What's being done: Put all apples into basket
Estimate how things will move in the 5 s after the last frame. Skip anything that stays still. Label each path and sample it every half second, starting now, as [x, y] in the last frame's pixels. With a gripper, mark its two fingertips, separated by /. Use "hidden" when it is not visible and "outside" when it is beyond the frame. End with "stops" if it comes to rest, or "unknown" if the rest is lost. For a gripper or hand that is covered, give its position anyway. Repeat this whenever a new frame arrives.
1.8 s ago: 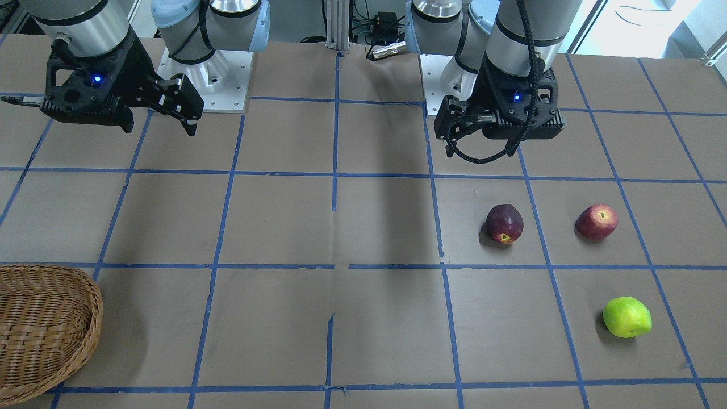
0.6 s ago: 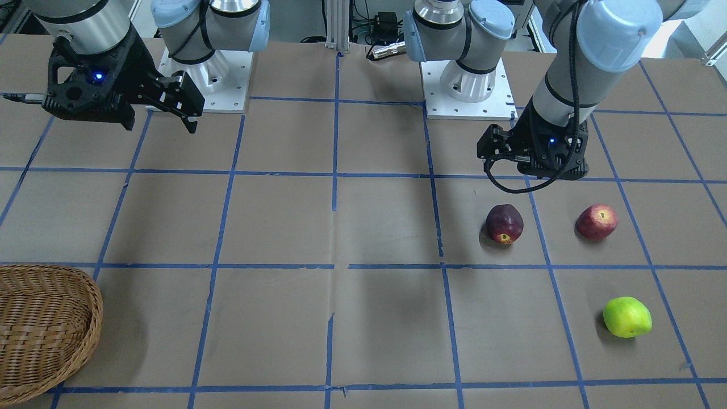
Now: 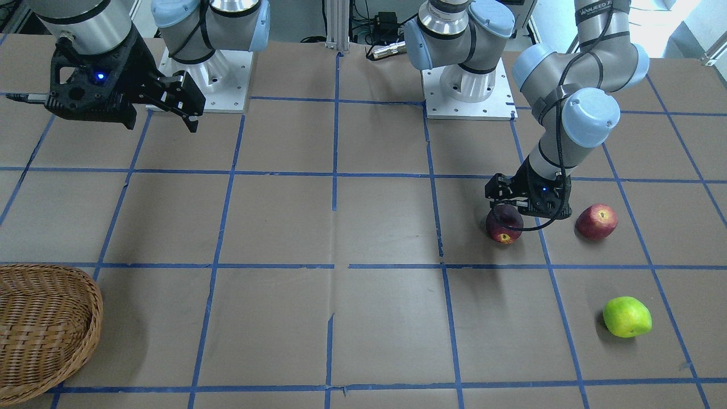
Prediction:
dark purple-red apple: [503, 224] [495, 231] [487, 237] [478, 244] [410, 249] [343, 253] [337, 254] [335, 254] [335, 254] [335, 254] hidden
robot's left gripper: [530, 209]/[491, 204] [522, 221]/[486, 216] [520, 229]/[488, 225] [489, 239]/[455, 240] [396, 244]/[363, 249] [356, 243]/[323, 249] [369, 248]/[328, 253] [462, 230]/[416, 229] [575, 218]/[529, 211] [628, 222]/[587, 212] [618, 224]/[580, 214]
robot's right gripper: [194, 130]/[137, 127] [194, 129]/[137, 126] [194, 129]/[137, 126] [194, 130]/[138, 127] [195, 134]/[138, 131] [201, 150]/[147, 147] [210, 181]/[157, 180] [263, 192]/[212, 197] [320, 210]/[275, 222] [345, 227]/[304, 241] [355, 238]/[317, 253]

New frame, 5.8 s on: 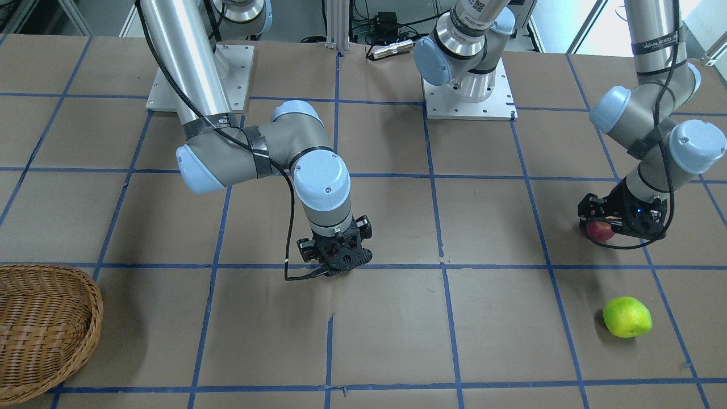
red apple: [600, 227] [516, 234] [433, 241] [391, 252] [360, 264] [331, 276] stops
robot's left gripper: [612, 230]/[580, 224] [560, 227]/[528, 224] [449, 237]/[417, 243] [371, 246]/[339, 252] [357, 253]/[325, 260] [372, 258]/[331, 267] [461, 254]/[416, 254] [583, 244]/[534, 239] [674, 252]/[627, 246] [660, 302]/[616, 294] [646, 319]/[604, 311]
robot's right gripper: [355, 244]/[320, 257] [299, 249]/[258, 257] [130, 276]/[85, 270] [1, 302]/outside outside outside outside outside [18, 293]/outside [215, 278]/[165, 274] [325, 273]/[280, 266]

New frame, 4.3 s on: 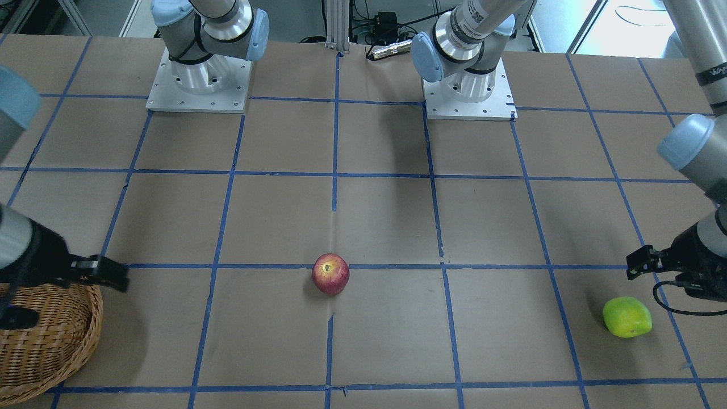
red apple: [331, 274] [331, 274] [331, 274] [331, 276] [326, 280] [292, 289] [237, 300] [101, 318] [4, 330] stops
green apple: [627, 317] [626, 319] [626, 320] [632, 322] [638, 322] [640, 319] [621, 312] [525, 288] [442, 269] [397, 265] [351, 261]
robot's left gripper: [674, 282]/[629, 276] [647, 314]/[605, 306] [645, 320]/[602, 312] [648, 321]/[605, 313] [662, 325]/[617, 316] [666, 325]/[625, 318] [652, 322]/[612, 315] [573, 295]/[536, 295] [442, 265]/[406, 274] [368, 240]/[333, 251] [353, 245]/[318, 256]
robot's right gripper: [125, 285]/[72, 282] [290, 271]/[242, 266] [338, 273]/[295, 267] [346, 273]/[304, 268] [349, 273]/[310, 268] [345, 276]/[311, 272] [254, 300]/[215, 293] [85, 317]/[37, 313] [9, 335]/outside outside [4, 328]/outside

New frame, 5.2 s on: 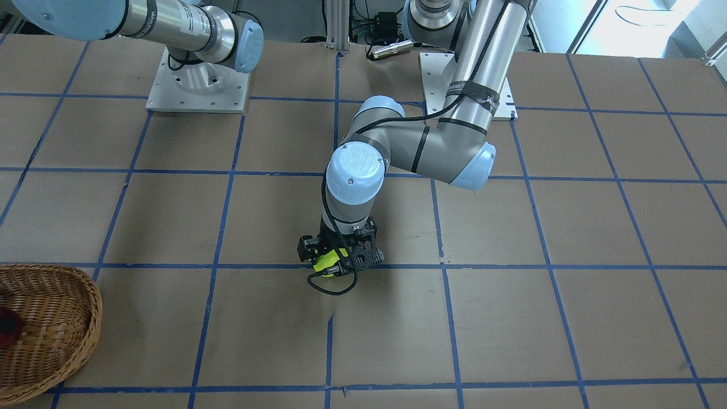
green apple: [329, 259] [330, 258] [330, 257] [331, 256] [331, 256] [332, 256] [334, 256] [340, 257] [346, 259] [286, 279] [146, 295]
robot's left gripper: [354, 247]/[315, 259] [371, 239]/[330, 250] [426, 191]/[380, 198] [476, 164]/[426, 164] [493, 160]/[442, 157] [497, 158]/[445, 153] [504, 158]/[451, 155] stops
robot's right gripper: [11, 326]/outside [11, 316]/outside [115, 294]/[58, 300] [282, 258]/[230, 271] [331, 243]/[285, 251] [348, 241]/[304, 245] [348, 245]/[306, 249] [360, 246]/[320, 251] [363, 250]/[325, 255] [339, 265]/[297, 268] [174, 298]/[126, 289]

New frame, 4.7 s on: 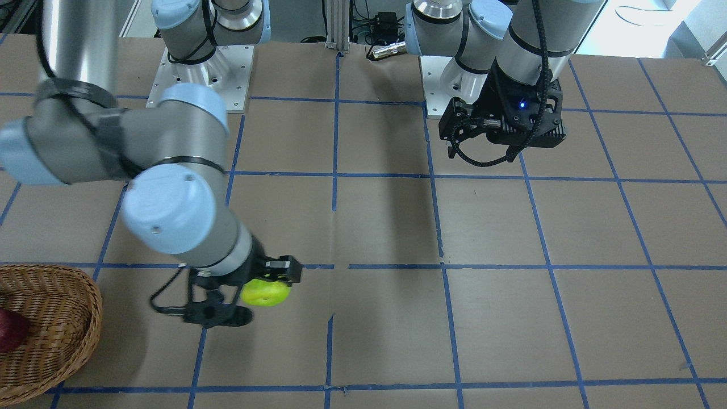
green apple: [265, 286] [78, 300] [38, 321] [29, 328] [36, 322] stops
robot's right gripper: [292, 277]/[248, 275] [112, 301]/[61, 294] [51, 323]/[1, 318] [57, 332]/[10, 328] [62, 318]/[11, 313] [52, 275]/outside [95, 201]/[33, 198] [182, 168]/[123, 162] [210, 158]/[152, 153] [209, 157]/[152, 152] [198, 151]/[142, 146]

